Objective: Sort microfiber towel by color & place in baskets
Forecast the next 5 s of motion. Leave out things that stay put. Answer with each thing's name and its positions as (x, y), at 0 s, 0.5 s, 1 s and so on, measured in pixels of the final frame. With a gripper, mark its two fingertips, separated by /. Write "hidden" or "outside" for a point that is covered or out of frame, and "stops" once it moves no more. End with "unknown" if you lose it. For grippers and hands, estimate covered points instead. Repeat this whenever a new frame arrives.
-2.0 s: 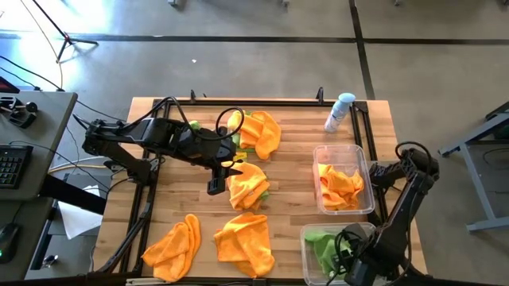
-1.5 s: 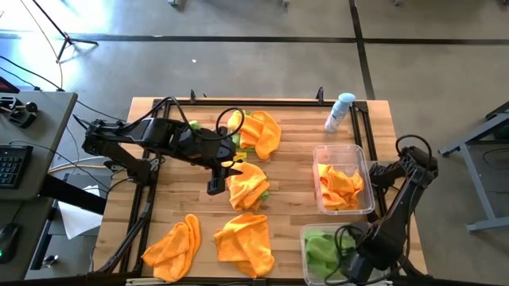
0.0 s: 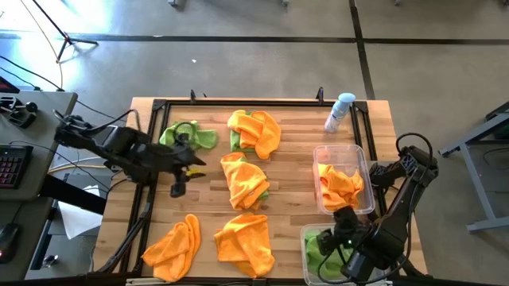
orange microfiber towel: (257, 132) (257, 132) (257, 132) (257, 132) (257, 132) (257, 132) (255, 119) (277, 124) (309, 154) (327, 187) (340, 178)
robot's left gripper: (206, 165)/(205, 174) (199, 166)/(197, 174) (199, 163)/(198, 171) (194, 145)/(195, 152) (192, 140)/(194, 147) (192, 140)/(194, 147) (192, 140)/(194, 147) (193, 141)/(194, 148) stops
robot's right gripper: (321, 232)/(333, 227) (285, 187)/(297, 180) (259, 133)/(268, 124) (253, 129)/(260, 120) (253, 134)/(259, 125) (257, 135)/(258, 134) (261, 114)/(261, 114) (288, 118)/(288, 118) (322, 156)/(322, 156) (336, 185)/(336, 185) (359, 171)/(359, 171)

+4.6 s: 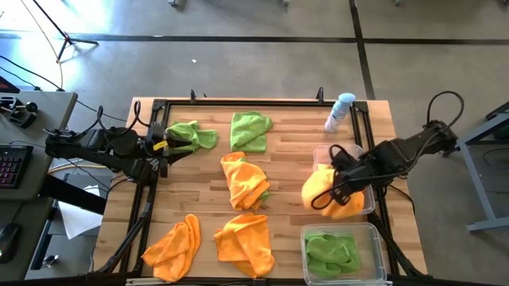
orange microfiber towel: (329, 193) (343, 174) (352, 166) (355, 172) (352, 175) (348, 177) (344, 179) (341, 184) stops
robot's right gripper: (340, 183)/(340, 183) (362, 168)/(362, 168) (373, 152)/(373, 152) (367, 175)/(367, 175) (358, 179)/(358, 179) (350, 171)/(350, 171) (343, 185)/(343, 185) (338, 183)/(338, 183) (338, 184)/(338, 184) (339, 186)/(342, 179) (344, 173)/(348, 165)

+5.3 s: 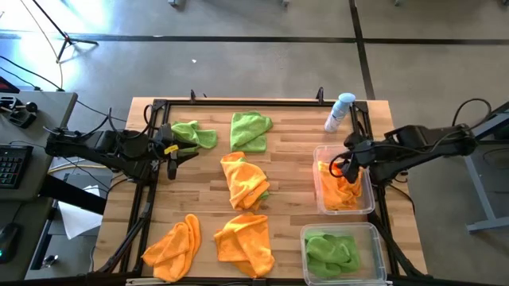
green microfiber towel: (188, 137) (188, 137) (188, 137) (188, 137) (188, 138) (185, 140) (195, 142) (229, 149) (257, 157) (260, 157) (271, 157)
robot's left gripper: (198, 146)/(199, 153) (196, 143)/(198, 150) (183, 136)/(187, 142) (182, 133)/(188, 138) (186, 133)/(191, 137) (188, 144)/(188, 144) (187, 136)/(187, 136) (220, 155)/(220, 155) (263, 155)/(263, 155) (269, 152)/(270, 153) (261, 145)/(264, 150)
robot's right gripper: (335, 165)/(340, 158) (301, 157)/(303, 152) (282, 157)/(283, 156) (272, 152)/(272, 152) (271, 153)/(271, 153) (272, 153)/(272, 153) (271, 152)/(272, 151) (267, 156)/(271, 143) (262, 170)/(264, 155) (263, 161)/(263, 157) (271, 160)/(271, 159)

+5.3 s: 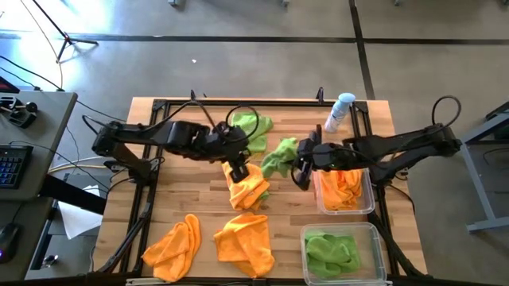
green microfiber towel: (281, 158) (310, 202) (317, 217) (322, 229) (326, 240) (327, 244) (328, 246) stops
robot's left gripper: (248, 149)/(250, 155) (223, 159)/(225, 164) (212, 161)/(214, 165) (214, 162)/(215, 166) (214, 162)/(216, 166) (216, 161)/(218, 165) (216, 161)/(218, 165) (217, 160)/(218, 165) (216, 159)/(218, 164) (212, 163)/(214, 167) (206, 166)/(208, 169)
robot's right gripper: (286, 160)/(286, 160) (317, 197)/(317, 197) (344, 251)/(344, 251) (347, 251)/(348, 250) (337, 256)/(339, 255) (331, 260)/(342, 257) (336, 258)/(347, 254) (321, 231)/(329, 227) (287, 189)/(288, 189) (261, 174)/(261, 174) (260, 179)/(260, 179)

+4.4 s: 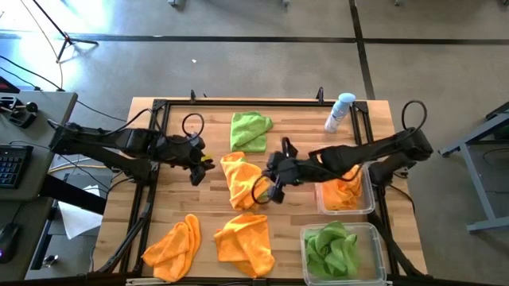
orange microfiber towel: (174, 249) (174, 249) (174, 249) (174, 249) (174, 249) (174, 249) (173, 249) (187, 206) (198, 165) (214, 155) (226, 156)
robot's left gripper: (213, 162)/(215, 166) (206, 165)/(209, 168) (206, 173)/(206, 173) (196, 193)/(197, 194) (180, 213)/(188, 218) (178, 230)/(186, 235) (188, 238)/(191, 240) (197, 194)/(197, 194) (198, 156)/(198, 156) (215, 146)/(215, 146) (228, 150)/(228, 150)
robot's right gripper: (263, 173)/(263, 173) (259, 178)/(259, 178) (259, 177)/(259, 177) (258, 175)/(258, 175) (258, 176)/(258, 176) (257, 178)/(257, 178) (257, 178)/(257, 178) (257, 177)/(257, 177) (245, 155)/(245, 154) (237, 143)/(240, 137) (227, 153)/(232, 142)

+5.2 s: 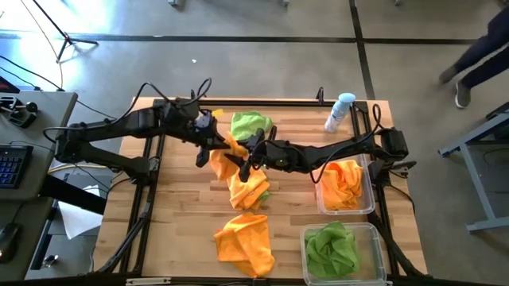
orange microfiber towel: (227, 156) (235, 152) (243, 147) (296, 152) (335, 169) (343, 181) stops
robot's left gripper: (231, 146)/(231, 146) (234, 139)/(234, 141) (226, 137)/(226, 143) (219, 139)/(219, 145) (220, 136)/(221, 141) (220, 137)/(222, 142) (221, 137)/(223, 142) (222, 137)/(224, 143) (222, 137)/(224, 143) (222, 135)/(224, 141) (230, 135)/(233, 140)
robot's right gripper: (226, 155)/(231, 143) (227, 149)/(229, 145) (242, 146)/(242, 145) (302, 144)/(303, 143) (338, 167)/(338, 167) (336, 184)/(336, 184) (338, 186)/(338, 185) (335, 184)/(337, 177) (342, 172)/(347, 163) (338, 166)/(345, 160) (318, 153)/(318, 152)

